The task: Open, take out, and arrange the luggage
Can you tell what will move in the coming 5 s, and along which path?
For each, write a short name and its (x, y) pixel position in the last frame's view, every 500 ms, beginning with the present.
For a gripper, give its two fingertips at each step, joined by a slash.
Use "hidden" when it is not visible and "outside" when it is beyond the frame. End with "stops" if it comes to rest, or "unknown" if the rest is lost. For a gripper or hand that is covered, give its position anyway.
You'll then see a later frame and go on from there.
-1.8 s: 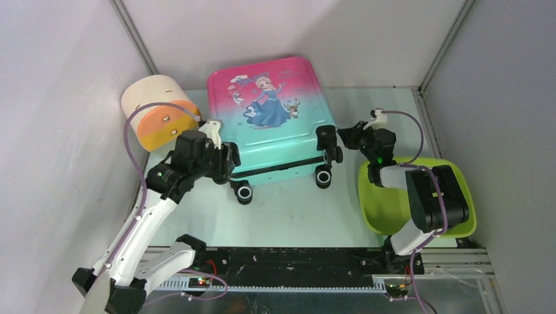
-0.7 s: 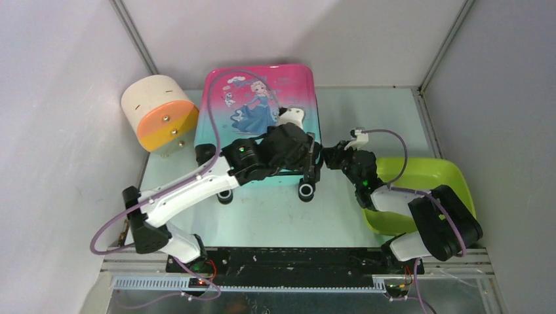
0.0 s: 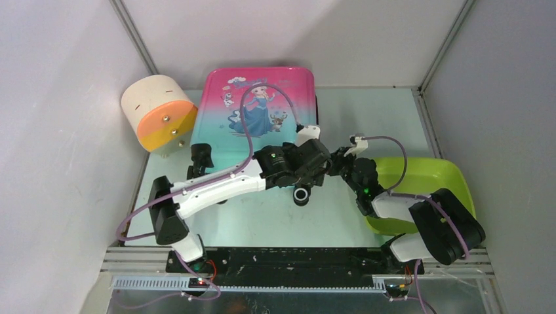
pink and teal suitcase: (257, 129) (258, 131) (263, 134) (269, 137) (275, 140) (283, 139) (288, 131) (290, 127) stops
robot's left gripper: (296, 170)/(319, 175) (301, 175)/(316, 180) (301, 185)/(315, 192) (299, 194)/(311, 203) (297, 201)/(308, 211) (291, 205)/(299, 218) (270, 181)/(276, 192) (256, 163)/(269, 174) (242, 168)/(258, 181) (252, 171)/(267, 188) (261, 176)/(269, 187)
robot's right gripper: (319, 155)/(319, 155) (324, 161)/(324, 161) (332, 171)/(332, 171) (341, 163)/(341, 163) (350, 148)/(350, 148) (369, 133)/(369, 133) (374, 132)/(374, 132) (369, 137)/(369, 137) stops

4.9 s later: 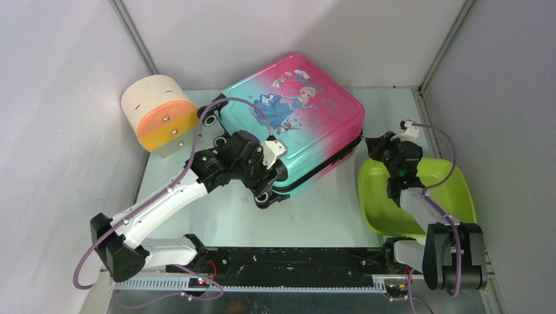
pink and teal suitcase: (290, 127) (292, 128) (294, 131) (294, 131) (294, 131) (294, 131) (294, 131) (302, 125) (307, 119) stops
robot's left gripper: (259, 173)/(270, 188) (264, 180)/(269, 192) (263, 183)/(265, 196) (261, 184)/(263, 197) (249, 172)/(261, 191) (222, 171)/(231, 172) (235, 159)/(242, 158) (231, 123)/(237, 122) (236, 100)/(251, 108) (246, 131)/(250, 153) (248, 141)/(249, 159)
robot's right gripper: (368, 139)/(368, 139) (374, 141)/(374, 141) (376, 131)/(376, 131) (371, 120)/(371, 120) (368, 117)/(368, 117) (369, 119)/(369, 119) (371, 121)/(371, 121) (372, 125)/(372, 125) (369, 133)/(369, 133) stops

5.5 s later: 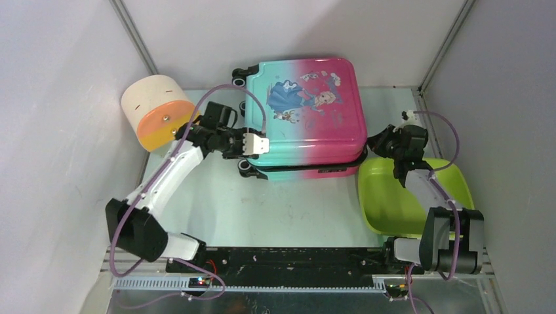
pink and teal suitcase: (302, 121) (288, 126) (284, 128) (284, 128) (284, 128) (284, 128) (284, 129) (283, 136) (282, 144) (282, 149) (282, 150)
robot's left gripper: (243, 143)/(243, 154) (225, 130)/(229, 154) (274, 163)/(277, 191) (303, 175)/(302, 195) (311, 180)/(310, 197) (315, 178)/(314, 194) (309, 187)/(309, 187) (291, 204)/(291, 204) (289, 211)/(289, 211) (285, 219)/(285, 219) (271, 199)/(279, 225)
robot's right gripper: (366, 140)/(367, 141) (346, 156)/(346, 156) (346, 156)/(346, 156) (347, 156)/(347, 156) (347, 156)/(347, 157) (347, 157)/(347, 157) (345, 162)/(345, 162) (348, 158)/(348, 158) (363, 129)/(363, 129) (363, 116)/(363, 116) (362, 116)/(362, 116)

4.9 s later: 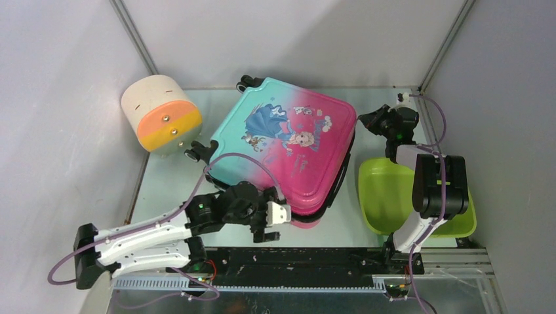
pink and teal suitcase: (282, 150) (281, 149) (281, 149) (281, 149) (281, 149) (281, 149) (281, 149) (281, 149) (289, 144) stops
robot's left gripper: (279, 205)/(280, 233) (242, 182)/(263, 189) (234, 202)/(240, 190) (233, 202)/(236, 189) (236, 195)/(238, 187) (235, 196)/(237, 187) (240, 199)/(241, 193) (242, 194)/(242, 194) (245, 182)/(245, 182) (242, 176)/(242, 176) (238, 175)/(238, 175)
robot's right gripper: (362, 116)/(362, 116) (362, 116)/(362, 116) (361, 115)/(361, 115) (362, 115)/(362, 115) (362, 115)/(362, 115) (362, 115)/(362, 115) (363, 115)/(363, 115) (365, 121)/(365, 121) (374, 131)/(374, 131) (383, 128)/(383, 128) (379, 118)/(381, 119)

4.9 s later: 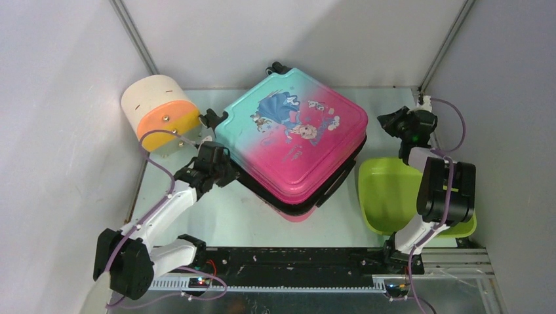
robot's left gripper: (238, 175)/(238, 175) (238, 175)/(238, 175) (236, 174)/(236, 174) (235, 174)/(235, 174) (234, 175)/(234, 175) (235, 175)/(235, 175) (234, 175)/(234, 175) (234, 175)/(234, 175) (235, 170)/(245, 168) (211, 151)/(233, 146) (181, 123)/(207, 115)
robot's right gripper: (380, 117)/(380, 117) (377, 124)/(379, 135) (367, 138)/(367, 147) (362, 139)/(363, 145) (364, 138)/(364, 138) (358, 128)/(358, 128) (345, 118)/(345, 118) (342, 103)/(344, 110) (372, 88)/(381, 102) (343, 119)/(362, 124) (311, 166)/(332, 169)

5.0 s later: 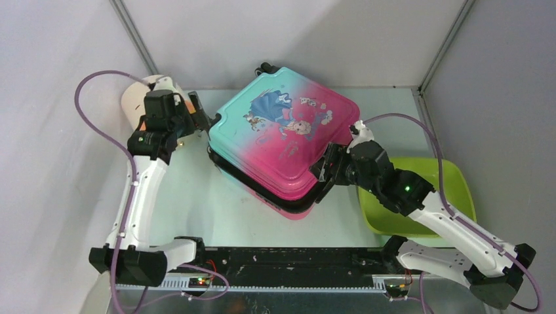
robot's left gripper: (179, 125)/(205, 117) (188, 137)/(197, 117) (195, 135)/(200, 114) (201, 130)/(202, 110) (206, 120)/(206, 111) (205, 107)/(204, 98) (207, 95)/(205, 87) (204, 84)/(203, 80) (200, 82)/(200, 71) (196, 116)/(213, 111) (215, 141)/(233, 150)
robot's right gripper: (311, 167)/(331, 170) (315, 168)/(335, 168) (317, 166)/(338, 164) (313, 167)/(334, 162) (306, 173)/(325, 159) (308, 184)/(326, 161) (287, 185)/(295, 164) (273, 175)/(271, 162) (289, 151)/(300, 137) (331, 144)/(348, 144) (327, 183)/(329, 184)

